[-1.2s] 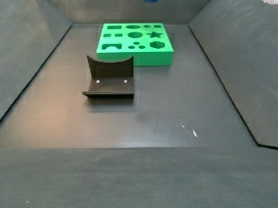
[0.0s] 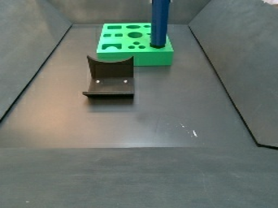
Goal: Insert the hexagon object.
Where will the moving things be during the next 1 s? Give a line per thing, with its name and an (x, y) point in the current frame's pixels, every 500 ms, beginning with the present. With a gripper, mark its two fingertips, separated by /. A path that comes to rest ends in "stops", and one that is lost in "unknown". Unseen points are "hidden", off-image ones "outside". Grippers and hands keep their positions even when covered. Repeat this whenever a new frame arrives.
robot gripper: (151, 3)/(171, 2) (145, 6)/(165, 5) (156, 9)/(175, 10)

